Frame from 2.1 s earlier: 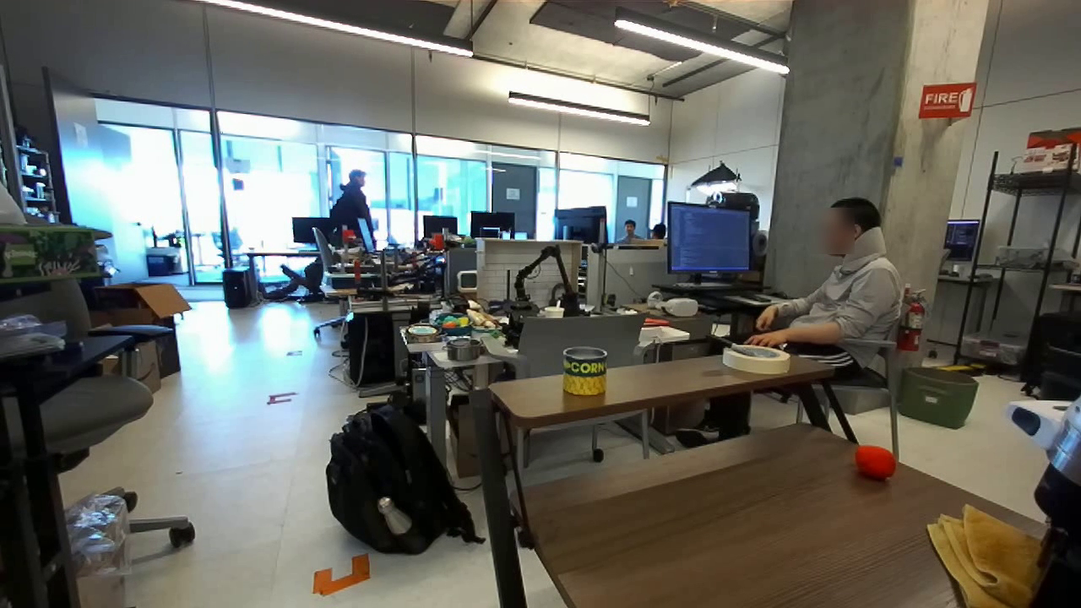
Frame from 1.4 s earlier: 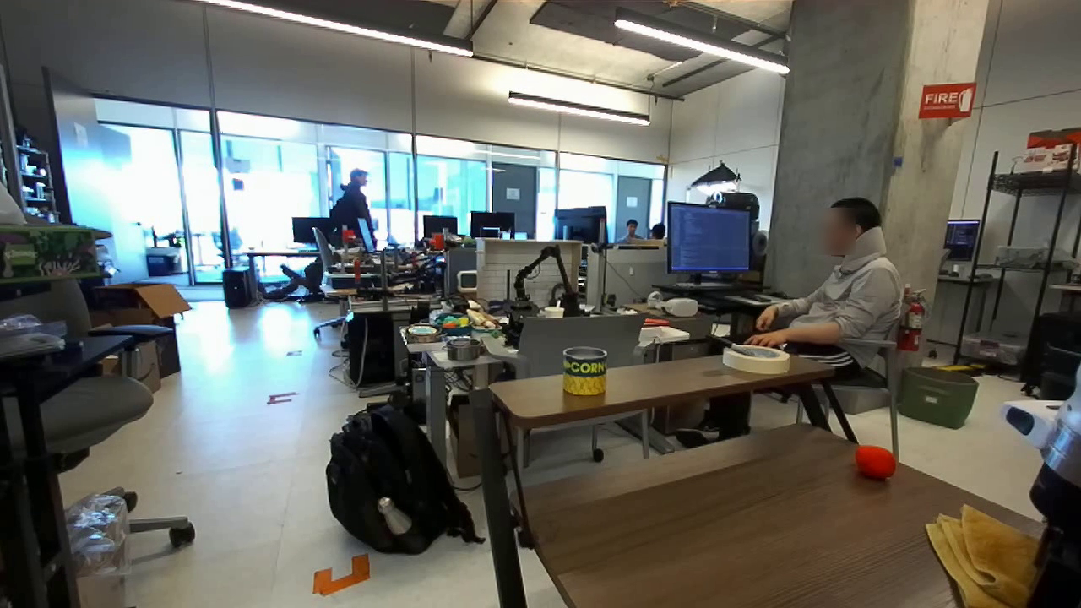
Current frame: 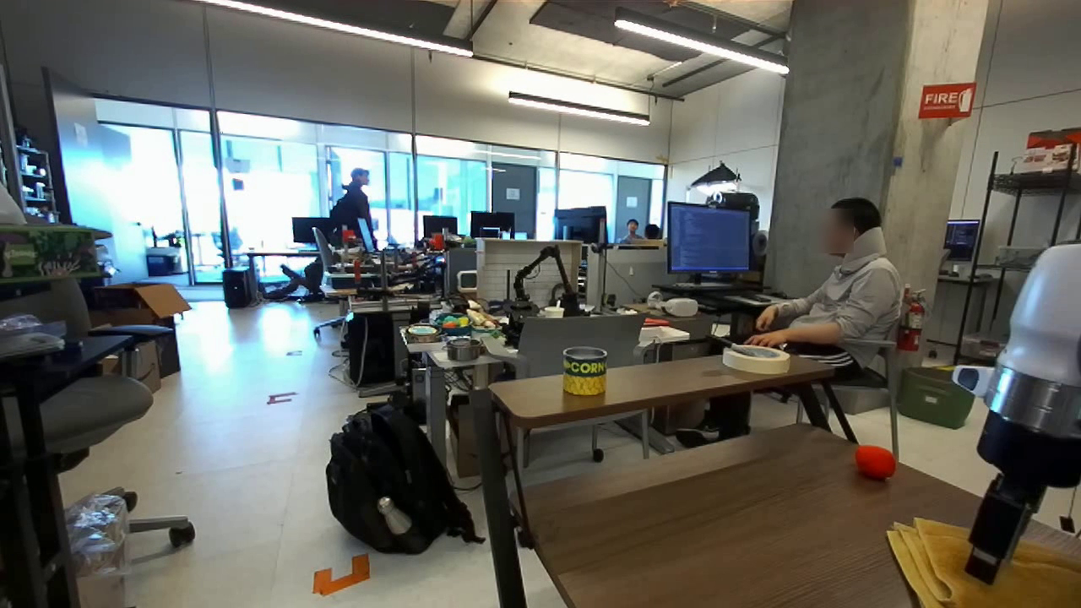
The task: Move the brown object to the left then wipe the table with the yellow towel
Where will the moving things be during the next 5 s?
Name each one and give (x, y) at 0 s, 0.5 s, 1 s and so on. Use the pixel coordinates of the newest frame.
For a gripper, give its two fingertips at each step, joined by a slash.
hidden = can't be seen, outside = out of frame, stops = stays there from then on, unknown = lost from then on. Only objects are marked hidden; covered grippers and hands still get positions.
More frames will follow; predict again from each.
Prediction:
yellow towel: (990, 578) (987, 569) (1003, 539) (1022, 532) (1005, 544) (962, 559) (930, 564) (929, 564) (929, 562) (916, 569) (856, 553)
gripper: (1001, 546)/(983, 580) (970, 546)/(935, 560) (999, 510)/(956, 528) (1019, 512)/(978, 537) (1007, 511)/(973, 535) (916, 533)/(891, 549) (909, 526)/(877, 544) (921, 517)/(888, 540) (942, 540)/(915, 567) (957, 569)/(930, 600) (872, 557)/(834, 585)

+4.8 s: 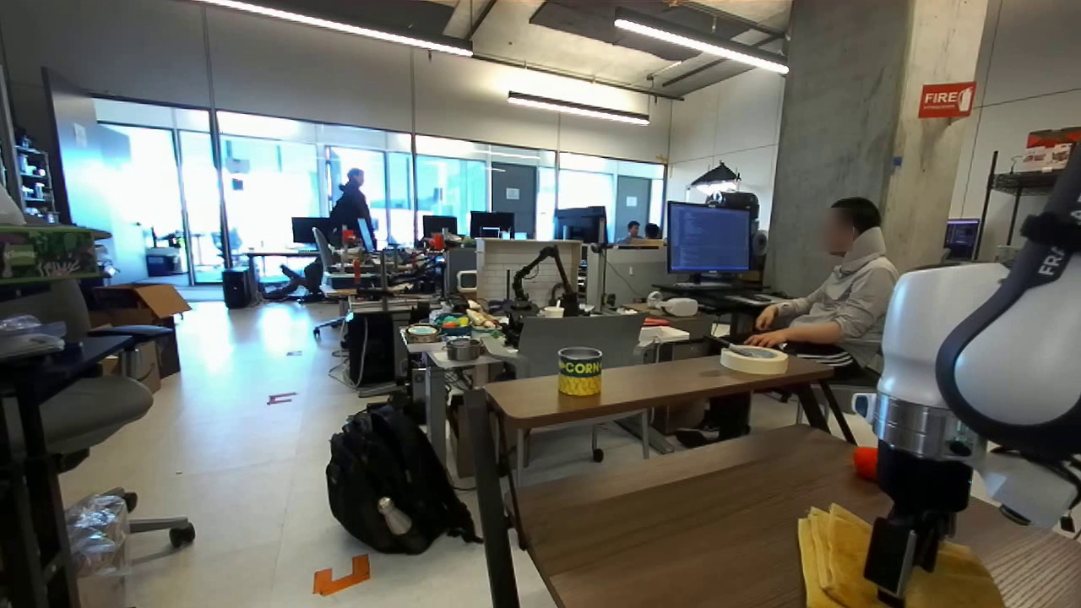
yellow towel: (899, 578) (812, 520) (782, 490) (720, 498) (713, 488) (728, 480) (753, 490) (675, 535) (699, 524) (818, 487) (852, 484)
small red ball: (873, 463) hidden (873, 463) (873, 463) (873, 463) (873, 463) (873, 463) (873, 463) (873, 463) (906, 460) hidden
gripper: (920, 580)/outside (828, 509)/(781, 521) (813, 497)/(763, 502) (724, 509)/(674, 519) (671, 511)/(618, 523) (765, 482)/(715, 484) (783, 497)/(734, 500) (684, 551)/(631, 561) (717, 521)/(668, 528) (853, 491)/(800, 488) (879, 495)/(826, 493)

